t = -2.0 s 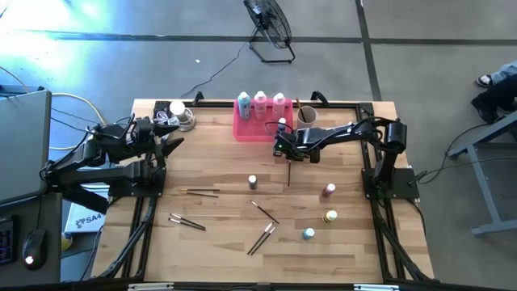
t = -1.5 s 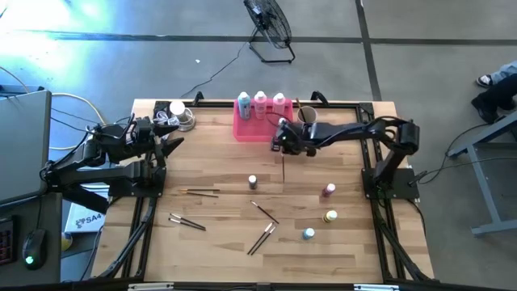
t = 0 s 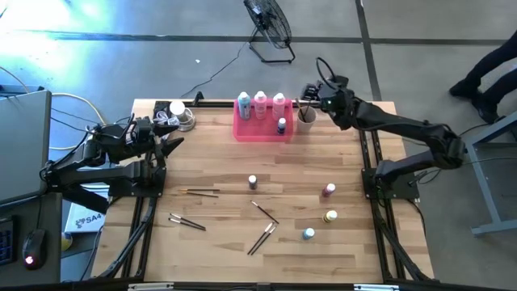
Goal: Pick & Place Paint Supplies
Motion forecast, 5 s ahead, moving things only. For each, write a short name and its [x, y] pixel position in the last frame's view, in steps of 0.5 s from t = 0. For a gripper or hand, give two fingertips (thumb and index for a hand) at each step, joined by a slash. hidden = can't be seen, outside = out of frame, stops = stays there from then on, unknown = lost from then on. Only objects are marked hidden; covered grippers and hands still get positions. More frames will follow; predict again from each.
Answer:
robot's right gripper: [317, 83]/[317, 83] [316, 87]/[316, 87] [313, 91]/[313, 91] [314, 92]/[314, 92] [312, 95]/[312, 95] [308, 98]/[308, 98] [304, 98]/[309, 99] [304, 84]/[309, 83] [304, 77]/[309, 77] [299, 80]/[304, 79] [278, 105]/[281, 102]

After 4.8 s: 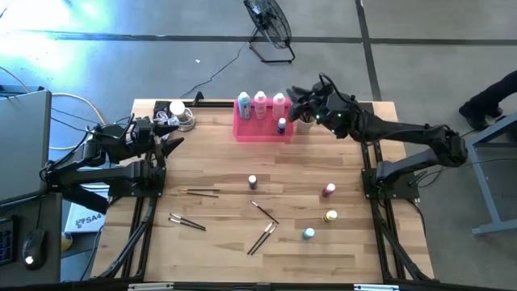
robot's right gripper: [287, 91]/[291, 89] [273, 130]/[275, 128] [280, 156]/[283, 156] [305, 178]/[309, 177] [325, 181]/[331, 181] [328, 181]/[334, 181] [329, 183]/[335, 182] [327, 184]/[336, 181] [327, 183]/[335, 180] [327, 184]/[335, 180] [326, 189]/[334, 184]

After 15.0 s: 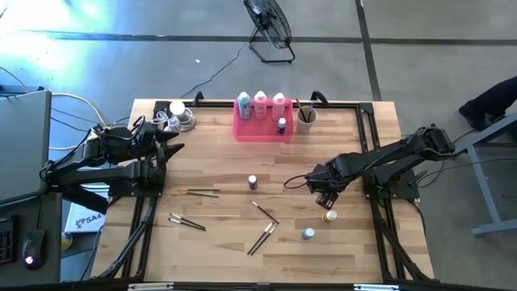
dark red paint bottle with white cap: hidden hidden hidden [300, 176] [289, 159] [270, 135] [263, 123] stops
human hand on the right: outside outside outside outside outside [482, 47]/[476, 53] [449, 20]/[444, 25] [391, 1]/[387, 6] [333, 1]/[328, 5] outside outside
robot's right gripper: [330, 192]/[334, 187] [328, 192]/[332, 186] [321, 193]/[325, 188] [310, 186]/[313, 182] [295, 155]/[298, 151] [272, 135]/[276, 130] [267, 121]/[271, 116] [267, 120]/[271, 115] [268, 116]/[269, 116] [265, 117]/[265, 117] [265, 128]/[265, 128]

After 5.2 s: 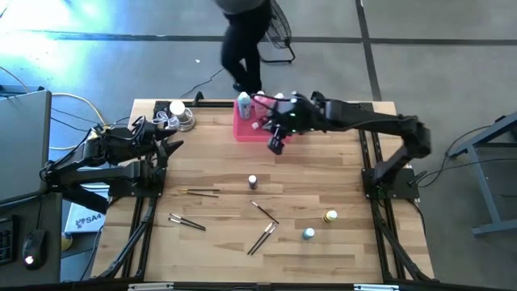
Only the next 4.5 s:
robot's left gripper: [177, 131]/[183, 141] [176, 125]/[183, 135] [177, 125]/[183, 133] [195, 124]/[203, 133] [217, 121]/[225, 130] [225, 122]/[234, 128] [228, 117]/[236, 121] [237, 111]/[245, 118] [240, 103]/[250, 111] [249, 112]/[260, 120]
robot's right gripper: [264, 128]/[265, 128] [275, 124]/[275, 124] [287, 117]/[287, 117] [292, 121]/[292, 121] [299, 118]/[299, 118] [304, 120]/[304, 120] [307, 114]/[307, 113] [309, 107]/[309, 107] [308, 112]/[308, 112] [308, 113]/[308, 113]

